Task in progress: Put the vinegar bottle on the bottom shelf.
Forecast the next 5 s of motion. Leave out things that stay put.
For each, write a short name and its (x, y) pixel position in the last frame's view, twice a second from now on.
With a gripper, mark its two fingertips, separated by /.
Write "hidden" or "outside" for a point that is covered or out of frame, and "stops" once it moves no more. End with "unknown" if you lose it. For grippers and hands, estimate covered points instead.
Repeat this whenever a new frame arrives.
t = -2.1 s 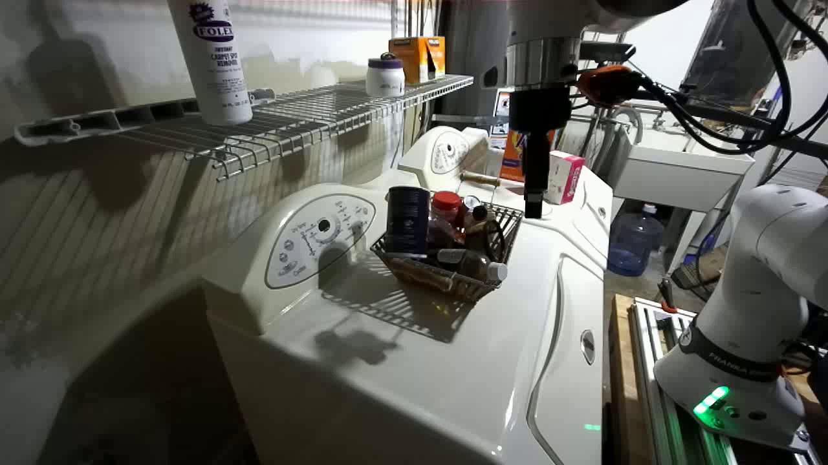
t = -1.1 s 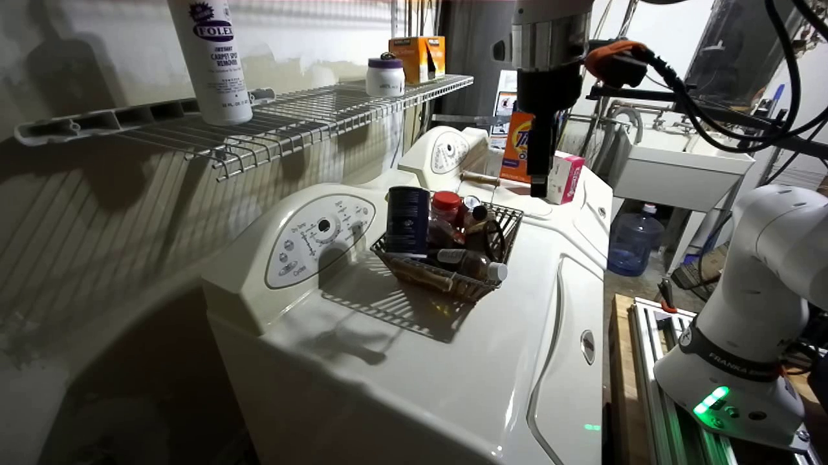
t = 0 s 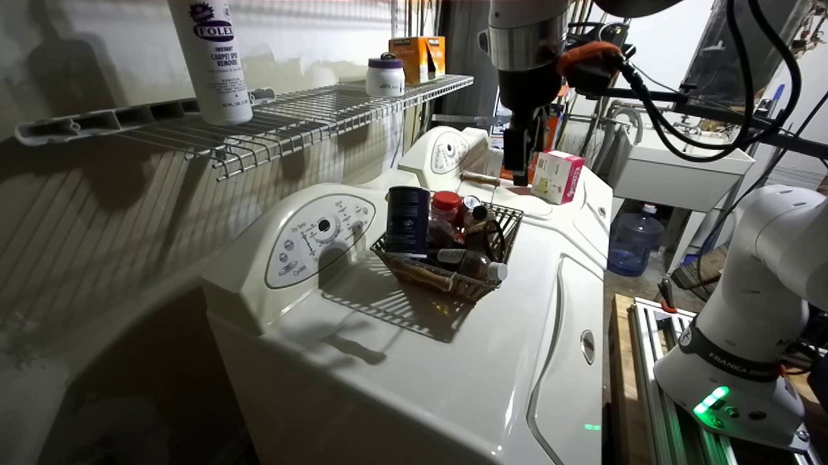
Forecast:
gripper: (537, 150)/(521, 182) (524, 159)/(505, 191) (515, 162)/(493, 195) (515, 162)/(493, 195) (515, 162)/(493, 195) (515, 162)/(493, 195) (510, 153)/(488, 187) (497, 162)/(475, 195) (496, 172)/(471, 204) (502, 182)/(476, 212) (502, 190)/(477, 218)

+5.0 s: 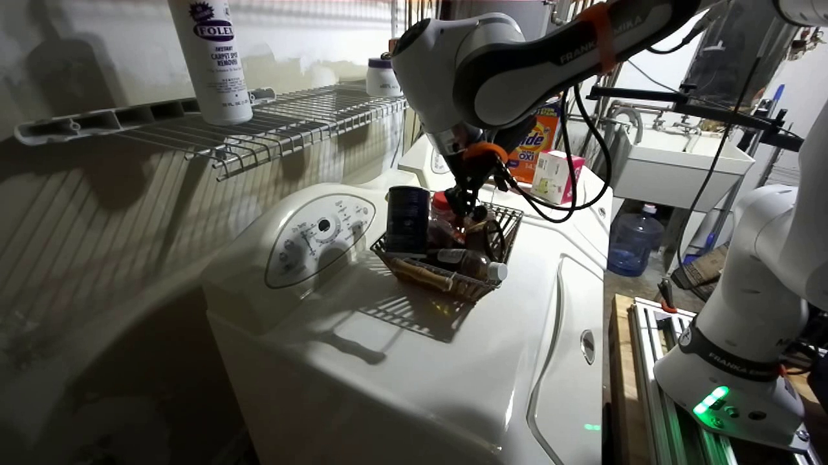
amber vinegar bottle with black cap: (484, 236) (485, 236) (486, 236) (489, 227) (492, 220) (493, 210) (490, 216) (487, 223) (484, 230) stops
gripper: (502, 190)/(477, 218) (493, 206)/(482, 219) (492, 208)/(482, 218) (499, 194)/(489, 205) (500, 182)/(490, 193) (501, 168)/(490, 179) (495, 171)/(484, 181) (488, 176)/(476, 185) (496, 179)/(468, 200) (497, 198)/(464, 223) (498, 207)/(468, 231)

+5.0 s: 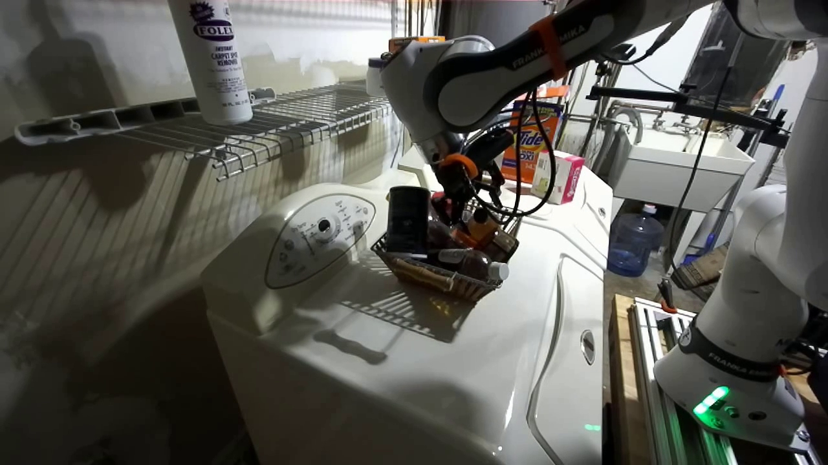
amber vinegar bottle with black cap: (483, 230) (483, 231) (484, 230) (480, 225) (475, 218) (469, 211) (470, 201) (473, 192) (472, 179) (470, 176) (453, 150)
gripper: (498, 207)/(468, 231) (497, 217)/(480, 231) (503, 220)/(491, 229) (501, 217)/(488, 224) (491, 202)/(477, 206) (486, 191)/(471, 192) (490, 179)/(474, 180) (496, 169)/(478, 169) (495, 154)/(476, 153) (494, 156)/(475, 154) (480, 112)/(460, 107)

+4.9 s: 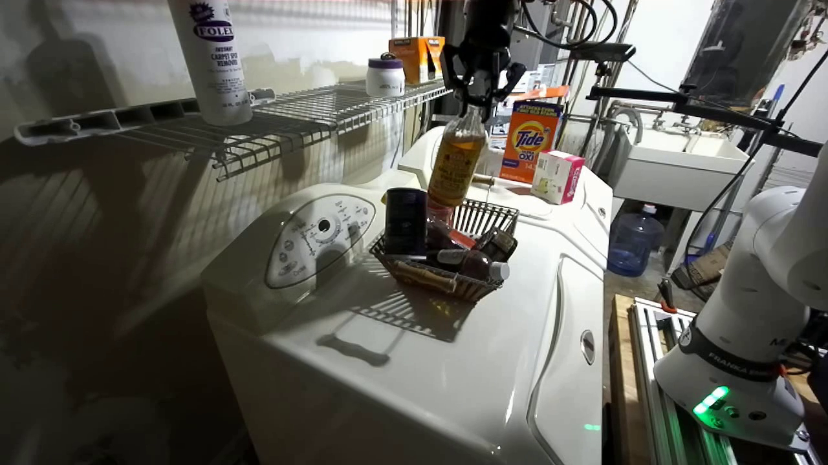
amber vinegar bottle with black cap: (458, 158) (418, 101) (393, 64) (379, 54) (366, 49) (346, 44) (334, 47) (333, 49) (337, 52) (343, 58) (343, 63)
gripper: (484, 121)/(464, 116) (441, 55)/(421, 49) (405, 4)/outside (397, 16)/(379, 9) (375, 3)/outside outside outside outside outside (340, 18)/(332, 16) (332, 10)/(326, 9)

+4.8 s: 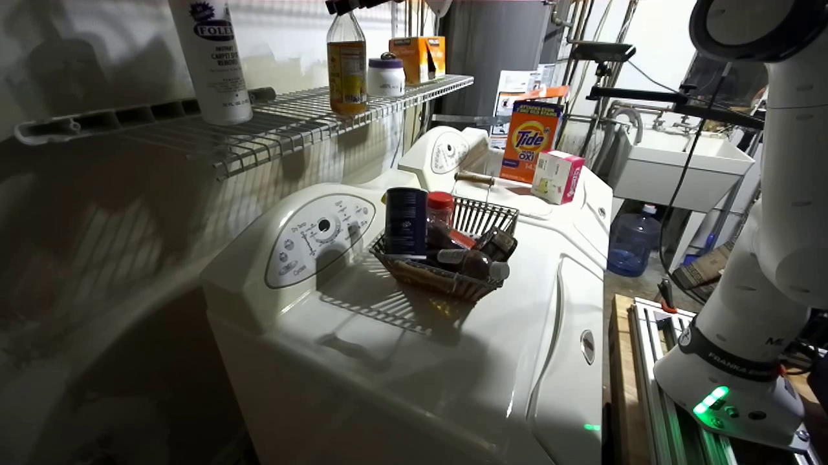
amber vinegar bottle with black cap: (347, 62) (337, 63) (329, 65) stops
gripper: (336, 12)/(329, 11) (324, 13)/(318, 13) (312, 14)/(308, 13) (310, 6)/(305, 5) outside outside outside (422, 21)/outside (440, 28)/outside (444, 21)/outside (445, 13)/outside

